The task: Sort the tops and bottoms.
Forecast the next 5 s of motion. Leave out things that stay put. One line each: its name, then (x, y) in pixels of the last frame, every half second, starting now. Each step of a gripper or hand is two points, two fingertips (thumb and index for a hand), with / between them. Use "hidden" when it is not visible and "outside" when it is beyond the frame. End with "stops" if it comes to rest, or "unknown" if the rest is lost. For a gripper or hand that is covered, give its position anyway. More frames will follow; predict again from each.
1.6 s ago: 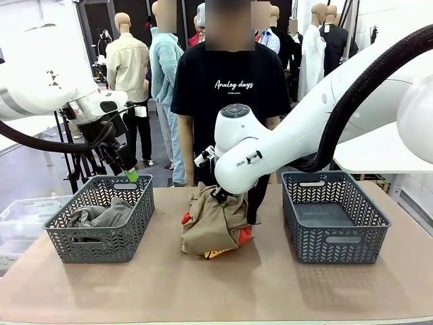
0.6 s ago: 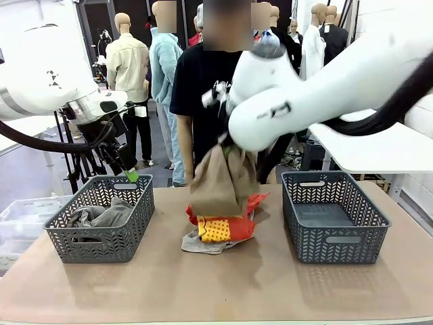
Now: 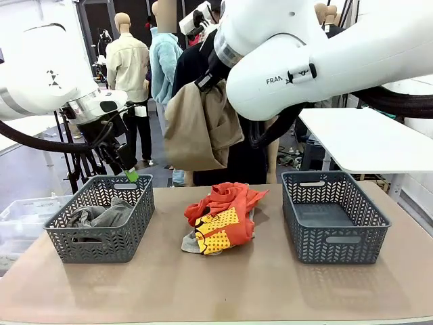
hand on the left: (195, 193)/(191, 202) (194, 193)/(190, 202) (193, 193)/(189, 202) (190, 193)/(185, 201) (188, 192)/(182, 201) (171, 185)/(165, 192) (126, 150)/(118, 156) (124, 143)/(114, 154) (125, 148)/(116, 159) (118, 145)/(110, 157) (112, 149)/(106, 162)
hand on the right: (267, 190)/(272, 198) (266, 190)/(271, 198) (265, 189)/(270, 198) (262, 189)/(267, 198) (260, 189)/(264, 198) (261, 189)/(266, 197) (270, 187)/(275, 196) (280, 185)/(285, 194) (281, 184)/(286, 193) (278, 185)/(283, 194) (271, 186)/(276, 195)
robot's left gripper: (133, 180)/(119, 174) (133, 180)/(119, 174) (133, 180)/(119, 174) (133, 180)/(119, 174) (133, 180)/(119, 174) (133, 180)/(119, 174) (133, 180)/(119, 174) (133, 180)/(119, 174) (133, 180)/(119, 174) (132, 178)/(117, 172) (89, 167)/(74, 160)

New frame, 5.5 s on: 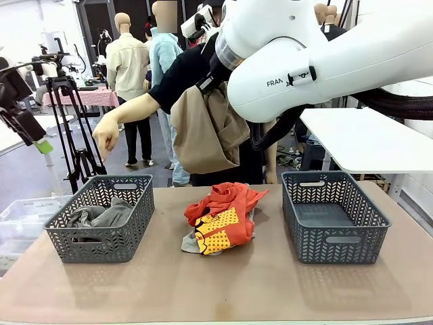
khaki garment: (206, 131) (170, 143) (120, 172) (102, 189) (99, 198) (108, 204) stops
hand on the left: (110, 148)/(104, 161) (109, 148)/(103, 162) (115, 152)/(109, 165) (154, 176)/(149, 187) (178, 188)/(173, 198) (184, 189)/(179, 198) stops
hand on the right: (267, 188)/(271, 196) (264, 188)/(269, 197) (264, 188)/(268, 197) (262, 189)/(267, 198) (260, 189)/(265, 198) stops
robot's right gripper: (208, 89)/(206, 90) (165, 99)/(163, 100) (113, 135)/(111, 136) (92, 149)/(90, 150) (110, 163)/(101, 170) (123, 139)/(104, 153) (125, 140)/(104, 155) (125, 140)/(104, 155) (125, 140)/(104, 155) (125, 140)/(104, 155) (156, 109)/(135, 124)

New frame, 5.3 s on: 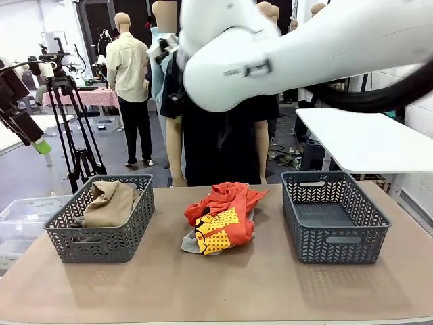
hand on the left: (187, 191)/(181, 200) (187, 191)/(181, 200) (187, 191)/(182, 200) (187, 191)/(182, 200) (188, 191)/(183, 200) (190, 191)/(185, 200) (193, 190)/(188, 200) (196, 190)/(191, 199) stops
hand on the right: (259, 190)/(264, 198) (260, 190)/(265, 198) (260, 190)/(265, 198) (260, 190)/(265, 198) (261, 190)/(266, 198) (263, 190)/(268, 198) (267, 190)/(272, 198) (271, 190)/(275, 198) stops
robot's left gripper: (45, 152)/(31, 144) (45, 152)/(31, 144) (46, 153)/(32, 145) (89, 173)/(79, 162) (107, 175)/(96, 167) (107, 176)/(96, 167) (152, 201)/(142, 191) (195, 199)/(185, 189) (207, 207)/(199, 196) (216, 214)/(207, 204) (218, 219)/(209, 210)
robot's right gripper: (194, 100)/(172, 118) (258, 107)/(231, 125) (283, 145)/(253, 155) (280, 150)/(251, 158) (278, 145)/(249, 154) stops

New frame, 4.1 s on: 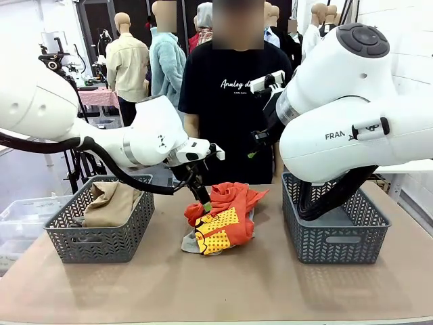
red top with yellow print: (224, 216) (224, 216) (224, 217) (224, 216) (224, 213) (210, 157) (187, 157) (197, 155) (199, 156) (196, 157) (199, 155)
hand on the left: (199, 190)/(194, 199) (199, 190)/(194, 199) (199, 190)/(194, 199) (199, 190)/(194, 199) (200, 190)/(194, 199) outside outside outside outside outside (135, 153)/(129, 160)
robot's left gripper: (208, 209)/(199, 199) (217, 215)/(208, 205) (217, 219)/(209, 211) (214, 216)/(212, 214) (216, 198)/(215, 198) (202, 104)/(202, 103) (184, 61)/(183, 60) (195, 72)/(195, 72) stops

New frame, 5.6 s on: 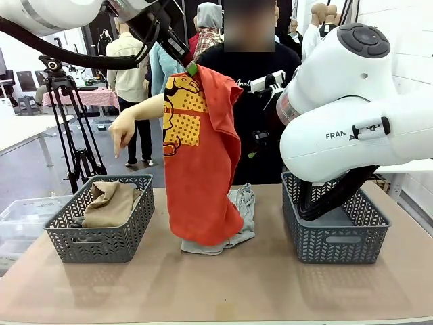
red top with yellow print: (202, 154) (196, 158) (200, 152) (155, 128) (110, 104) (118, 113) (105, 135) (95, 153) (96, 163) (101, 181) (103, 189)
hand on the left: (122, 144)/(116, 158) (120, 146)/(114, 161) (115, 142)/(109, 156) outside outside outside outside (193, 190)/(189, 200) (194, 191)/(190, 200) stops
robot's left gripper: (194, 71)/(194, 71) (194, 71)/(194, 71) (195, 65)/(195, 65) (135, 22)/(134, 22) (94, 9)/(93, 8) (96, 13)/(95, 13) (88, 44)/(88, 44) (86, 100)/(85, 99) (87, 110)/(87, 110) (100, 145)/(99, 145) (98, 160)/(98, 160)

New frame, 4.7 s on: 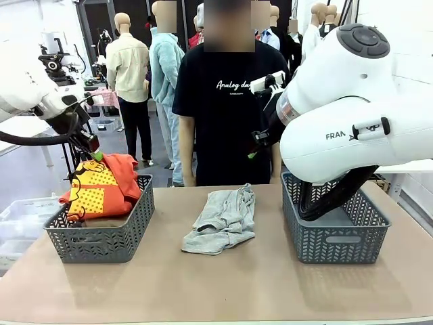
robot's left gripper: (100, 158)/(100, 158) (102, 163)/(101, 163) (103, 161)/(96, 160) (102, 148)/(87, 144) (96, 138)/(81, 134) stops

